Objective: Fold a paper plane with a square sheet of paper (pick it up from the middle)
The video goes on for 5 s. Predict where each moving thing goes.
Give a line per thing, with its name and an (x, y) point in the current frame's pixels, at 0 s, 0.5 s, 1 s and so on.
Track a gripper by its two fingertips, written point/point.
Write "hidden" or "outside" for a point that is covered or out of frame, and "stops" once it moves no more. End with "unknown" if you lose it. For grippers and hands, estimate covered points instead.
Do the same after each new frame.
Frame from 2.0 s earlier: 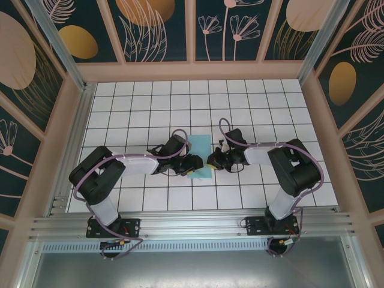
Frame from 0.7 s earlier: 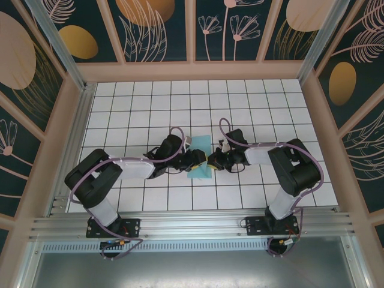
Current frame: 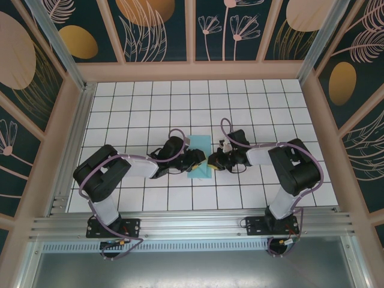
robot's left gripper: (200, 163)/(206, 159) (201, 162)/(206, 157) (202, 162)/(206, 158) (202, 161)/(206, 158) (202, 161)/(206, 158) (200, 155)/(205, 151) (201, 138)/(205, 136) (197, 145)/(200, 145) stops
robot's right gripper: (207, 164)/(209, 165) (211, 164)/(213, 165) (212, 159)/(215, 161) (208, 159)/(210, 160) (207, 160)/(209, 161) (208, 158)/(209, 158) (209, 157)/(209, 157) (209, 156)/(209, 156) (209, 155)/(210, 155) stops

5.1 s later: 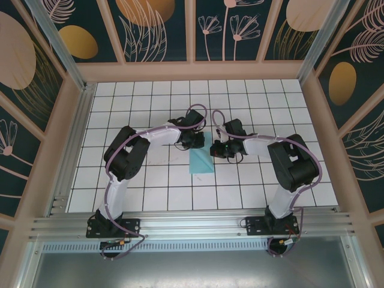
robot's left gripper: (198, 145)/(201, 145) (198, 145)/(201, 145) (199, 145)/(201, 145) (197, 141)/(202, 140) (204, 152)/(207, 151) (202, 154)/(205, 153) stops
robot's right gripper: (211, 154)/(211, 154) (211, 153)/(212, 153) (212, 153)/(212, 153) (212, 153)/(212, 153) (212, 154)/(212, 154) (212, 153)/(212, 154) (212, 154)/(212, 154) (212, 154)/(212, 154) (212, 154)/(213, 154) (212, 154)/(214, 154) (216, 148)/(217, 149)

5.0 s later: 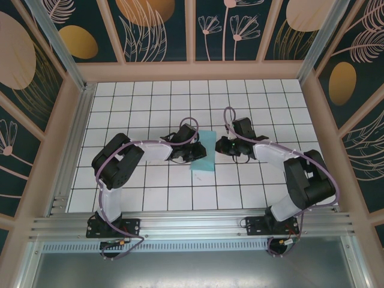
robot's right gripper: (216, 148)/(217, 149) (209, 160)/(209, 160) (208, 164)/(208, 164) (208, 165)/(208, 165) (206, 162)/(207, 162) (207, 169)/(208, 169) (209, 169)/(210, 169) (220, 174)/(221, 175) (212, 161)/(213, 161) (212, 168)/(212, 168) (212, 168)/(212, 168)

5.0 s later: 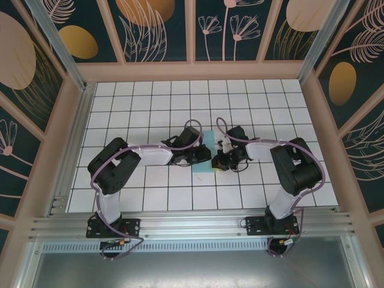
robot's left gripper: (208, 158)/(210, 157) (205, 161)/(208, 160) (198, 155)/(200, 154) (188, 145)/(190, 144) (204, 156)/(205, 155) (199, 156)/(201, 155) stops
robot's right gripper: (212, 168)/(212, 168) (212, 168)/(212, 168) (212, 168)/(212, 168) (212, 168)/(212, 168) (212, 168)/(212, 168) (212, 168)/(212, 168) (211, 167)/(212, 167) (204, 158)/(204, 158) (204, 160)/(204, 160) (211, 169)/(212, 169) (220, 170)/(222, 170)

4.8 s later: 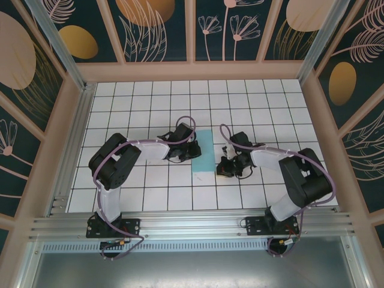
light blue paper sheet: (203, 151) (202, 150) (202, 150) (202, 150) (202, 150) (202, 149) (203, 149) (203, 148) (203, 148) (193, 145) (174, 138)
robot's left gripper: (197, 154)/(199, 154) (193, 144)/(201, 142) (185, 153)/(193, 148) (192, 156)/(199, 150) (197, 157)/(202, 153) (196, 156)/(203, 150) (196, 155)/(202, 150) (198, 155)/(204, 150) (201, 154)/(204, 152) (198, 152)/(198, 152) (170, 135)/(171, 135)
robot's right gripper: (217, 174)/(217, 174) (216, 153)/(222, 155) (209, 150)/(218, 150) (214, 151)/(219, 152) (214, 153)/(219, 154) (213, 146)/(219, 147) (212, 152)/(218, 152) (214, 153)/(218, 154) (214, 152)/(218, 154) (214, 144)/(221, 146) (229, 136)/(239, 140)

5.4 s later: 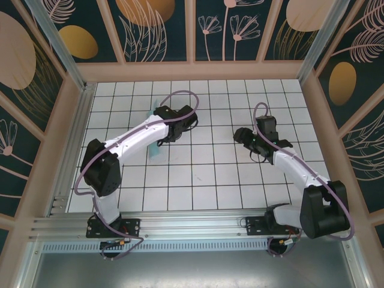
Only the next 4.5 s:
light blue paper sheet: (157, 130) (164, 135) (171, 140) (178, 145) (173, 145) (173, 146) (173, 147) (179, 150) (184, 151) (189, 151)
robot's left gripper: (154, 134)/(155, 134) (164, 140)/(164, 140) (184, 150)/(185, 150) (189, 153)/(195, 155) (193, 146)/(204, 146) (167, 151)/(173, 148) (176, 155)/(180, 153) (183, 156)/(190, 154) (187, 155)/(194, 153) (196, 156)/(199, 155)
robot's right gripper: (237, 136)/(247, 141) (238, 137)/(248, 143) (241, 135)/(250, 141) (244, 134)/(253, 141) (228, 135)/(236, 139) (186, 129)/(192, 130) (182, 124)/(187, 125) (187, 131)/(192, 132) (199, 138)/(204, 139) (209, 144)/(212, 145)

